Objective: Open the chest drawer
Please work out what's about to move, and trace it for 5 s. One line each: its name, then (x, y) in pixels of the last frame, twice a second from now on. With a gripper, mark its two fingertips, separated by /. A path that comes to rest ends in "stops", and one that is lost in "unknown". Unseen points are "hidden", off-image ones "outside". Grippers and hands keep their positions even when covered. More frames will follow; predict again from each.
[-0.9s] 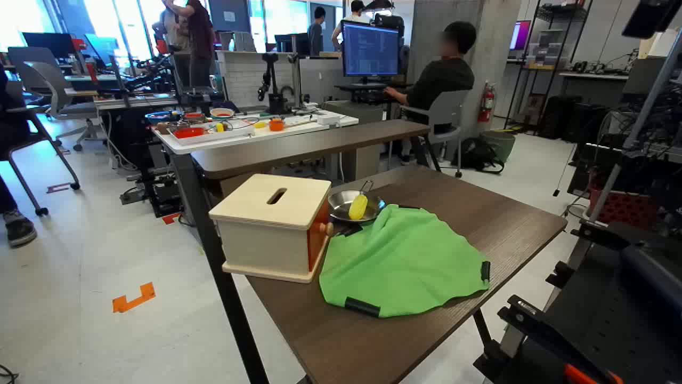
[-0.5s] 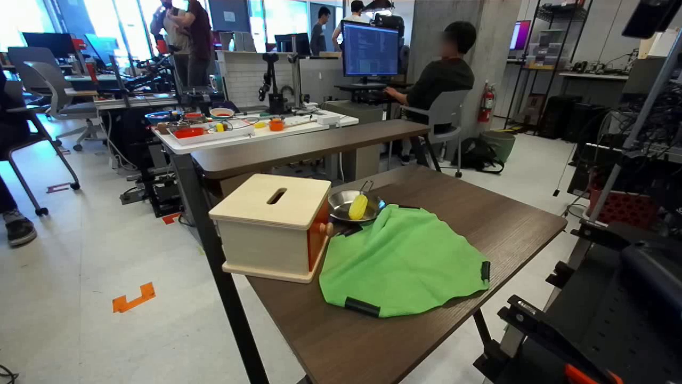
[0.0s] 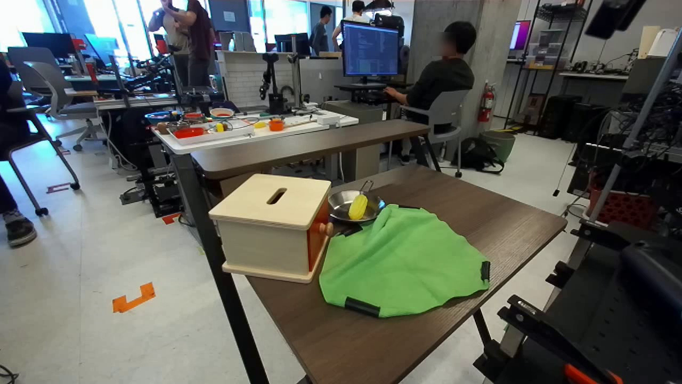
gripper: (615, 28)/(599, 35) (509, 76)/(494, 90) (410, 118)/(393, 134) (387, 136)/(378, 151) (392, 167)/(389, 185) (381, 181)/(377, 205) (365, 186)/(348, 213) (358, 202)/(335, 228) (345, 211)/(327, 240) (335, 217)/(323, 238) (327, 230)/(322, 239)

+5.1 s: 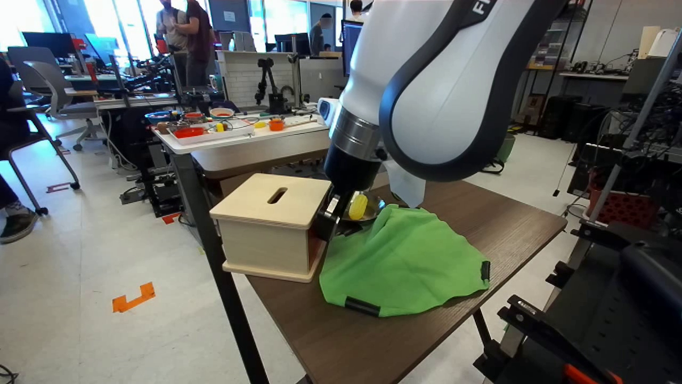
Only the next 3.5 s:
wooden drawer with red front: (279, 229) (281, 229) (288, 229) (301, 230) (313, 231) (320, 231) stops
green cloth: (403, 263) (403, 263) (403, 263) (408, 263) (413, 263) stops
gripper: (327, 230)/(322, 239) (330, 231)/(325, 240) (336, 232)/(331, 242) (349, 235)/(345, 244) (362, 237)/(358, 247) (368, 239)/(364, 248) (382, 228)/(372, 249) (391, 197)/(378, 223)

